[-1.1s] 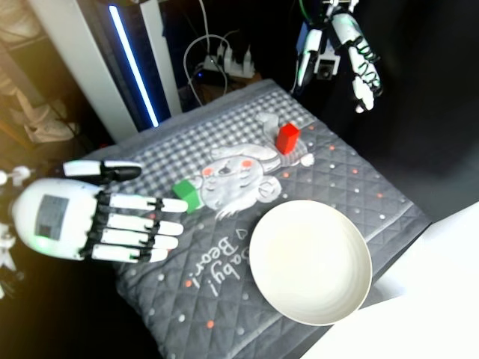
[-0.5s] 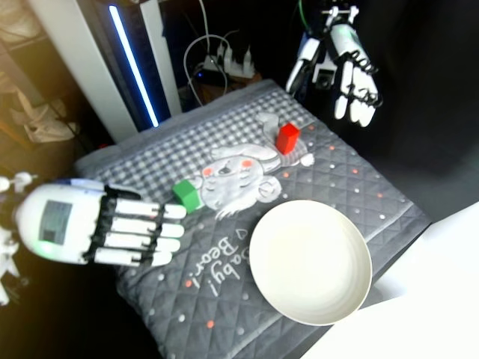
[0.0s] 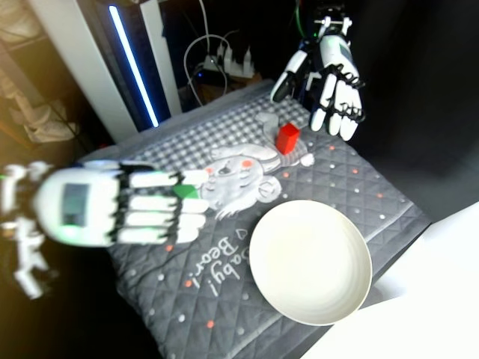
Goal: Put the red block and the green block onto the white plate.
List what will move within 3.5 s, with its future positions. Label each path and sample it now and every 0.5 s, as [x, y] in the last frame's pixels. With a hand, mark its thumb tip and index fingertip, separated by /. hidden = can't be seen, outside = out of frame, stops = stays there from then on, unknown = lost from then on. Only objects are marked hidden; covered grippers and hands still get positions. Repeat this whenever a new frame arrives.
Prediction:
red block: [287, 138] [287, 138] [287, 138] [288, 140] [293, 147] [298, 154] [303, 199] [308, 234]
green block: [186, 196] [186, 196] [186, 196] [190, 195] [208, 190] [227, 185] hidden hidden
left robot hand: [153, 170]/[207, 177] [165, 175]/[217, 185] [174, 182]/[219, 193] [181, 188]/[219, 196] [199, 187]/[236, 196] [217, 185]/[253, 197] [244, 191]/[301, 205] [266, 195]/[339, 212]
right robot hand: [273, 102]/[314, 129] [264, 111]/[301, 149] [266, 119]/[296, 156] [270, 125]/[287, 155] [277, 134]/[287, 154] [285, 142]/[288, 153] [289, 159]/[317, 185] [292, 172]/[341, 210]

